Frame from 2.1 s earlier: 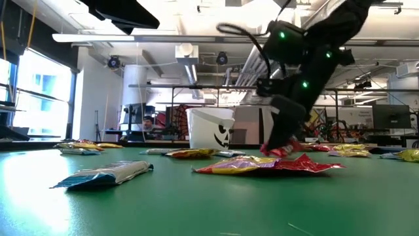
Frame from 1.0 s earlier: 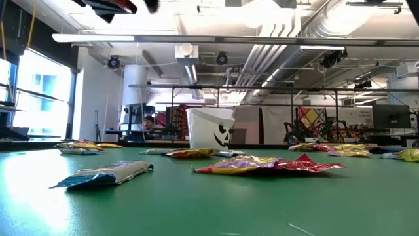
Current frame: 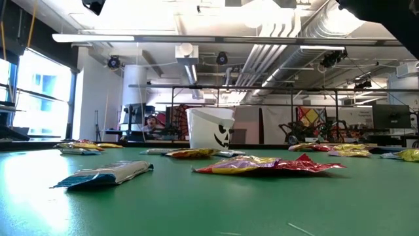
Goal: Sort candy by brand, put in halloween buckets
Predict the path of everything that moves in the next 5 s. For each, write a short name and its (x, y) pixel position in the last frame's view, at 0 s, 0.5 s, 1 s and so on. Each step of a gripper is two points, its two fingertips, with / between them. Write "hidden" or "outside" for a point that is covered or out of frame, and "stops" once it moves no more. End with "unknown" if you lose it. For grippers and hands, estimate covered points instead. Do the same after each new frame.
robot's left gripper: outside outside outside outside (81, 1)/(81, 1) outside (79, 0)/(79, 0) stops

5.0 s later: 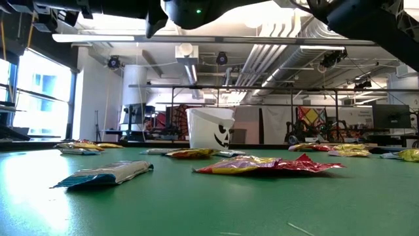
red candy packet: hidden hidden (54, 112) (61, 137) (58, 150) (58, 155) (58, 156) (57, 156) (56, 157) (52, 157) (37, 140)
robot's left gripper: (80, 1)/(80, 1) (80, 2)/(80, 2) (80, 2)/(80, 2) (80, 2)/(80, 2) (80, 2)/(80, 2) (83, 9)/(83, 9) (87, 23)/(87, 23) (74, 72)/(74, 72) (70, 130)/(59, 130) (56, 157)/(37, 159) (32, 150)/(30, 150)
robot's right gripper: outside outside (20, 66)/(20, 66) (50, 130)/(50, 130) (44, 134)/(61, 132) (84, 101)/(85, 100) (152, 98)/(152, 98) (225, 98)/(225, 98) (230, 92)/(230, 92) stops

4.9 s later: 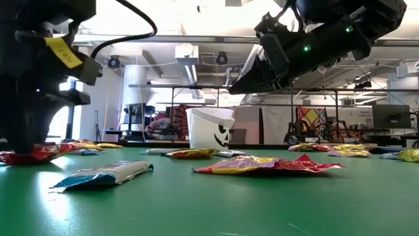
red candy packet: (36, 154) (41, 85) hidden hidden hidden hidden hidden hidden hidden hidden hidden
robot's left gripper: (32, 157)/(27, 158) (37, 88)/(35, 88) outside outside outside outside outside (99, 24)/(99, 24) (195, 72)/(195, 72) (235, 89)/(235, 89) (216, 108)/(216, 108)
robot's right gripper: (229, 92)/(229, 92) (230, 91)/(230, 91) (230, 91)/(230, 91) (230, 92)/(230, 92) (230, 93)/(230, 93) (231, 93)/(231, 93) (251, 101)/(251, 101) (298, 105)/(298, 105) (363, 120)/(364, 120) (395, 127)/(392, 125) (416, 142)/(411, 141)

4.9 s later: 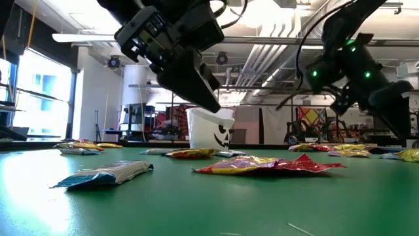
red candy packet: hidden hidden hidden hidden (384, 149) (377, 150) (375, 150) (377, 150) (378, 148) (353, 134) (260, 134)
robot's left gripper: (216, 109)/(216, 109) (214, 108)/(214, 108) (212, 110)/(212, 110) (211, 111)/(211, 111) (206, 99)/(206, 99) (180, 73)/(180, 73) (180, 75)/(180, 75) (178, 76)/(178, 76) (173, 76)/(173, 76) (136, 82)/(136, 82) (102, 43)/(102, 43)
robot's right gripper: (412, 139)/(408, 139) outside/(416, 147) outside/(418, 155) (413, 151)/(413, 151) (398, 112)/(398, 112) (369, 102)/(369, 102) (361, 143)/(365, 139) (367, 155)/(368, 152) (365, 149)/(365, 149) (344, 134)/(344, 134) (227, 118)/(227, 118)

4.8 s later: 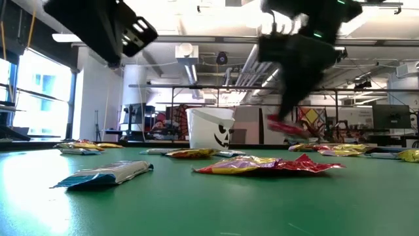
red candy packet: (289, 128) (201, 146) (195, 152) (195, 153) (195, 153) (198, 154) (201, 155) (198, 152) (156, 85) (103, 38) hidden
robot's left gripper: (115, 61)/(115, 61) (79, 24)/(79, 24) (98, 32)/(98, 32) (136, 75)/(136, 75) (170, 116)/(168, 116) (177, 146)/(178, 144) (180, 157)/(182, 155) (176, 149)/(176, 150) (148, 63)/(148, 63) outside outside
robot's right gripper: (275, 122)/(275, 122) (182, 136)/(182, 136) (184, 139)/(185, 138) (234, 113)/(235, 113) (278, 93)/(278, 93) stops

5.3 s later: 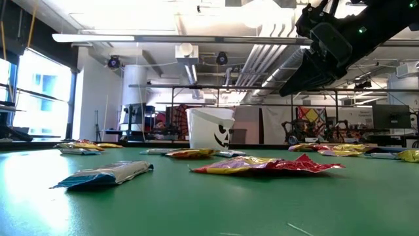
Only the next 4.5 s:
red candy packet: (85, 143) (85, 143) (85, 143) (85, 143) (85, 143) (85, 143) (85, 143) (85, 144) (83, 144) (81, 135)
robot's left gripper: outside outside outside (80, 60)/(78, 59) (89, 107)/(89, 109) (86, 122)/(87, 127) (78, 131)/(76, 138) (79, 139)/(76, 147) (77, 144)/(77, 144) (74, 127)/(74, 127)

